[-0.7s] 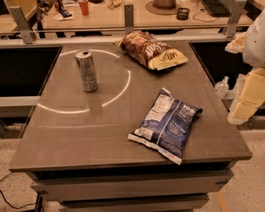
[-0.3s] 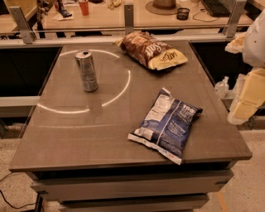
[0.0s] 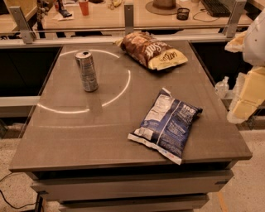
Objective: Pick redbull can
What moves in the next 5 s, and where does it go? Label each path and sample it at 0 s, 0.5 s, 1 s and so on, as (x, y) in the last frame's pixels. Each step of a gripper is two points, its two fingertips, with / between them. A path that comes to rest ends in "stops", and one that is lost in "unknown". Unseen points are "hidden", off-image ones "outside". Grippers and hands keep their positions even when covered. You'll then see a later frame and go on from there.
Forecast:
robot gripper: (232, 119)/(226, 48) (220, 109)/(217, 47) (203, 103)/(201, 47) (182, 100)/(182, 48) (157, 101)/(161, 51) (147, 96)/(155, 52) (142, 94)/(152, 51) (125, 96)/(138, 53) (107, 98)/(125, 55) (93, 95)/(114, 55) (82, 92)/(104, 54)

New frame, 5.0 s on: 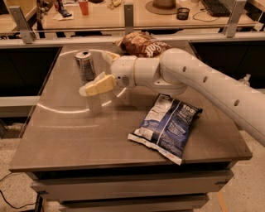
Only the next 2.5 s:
silver Red Bull can: (87, 71) (87, 71) (87, 71) (87, 71) (85, 68) (82, 65)
robot gripper: (82, 92)/(104, 54) (78, 91)/(99, 55) (77, 91)/(99, 55) (77, 83)/(91, 61) (76, 77)/(87, 61) (75, 71)/(85, 57)

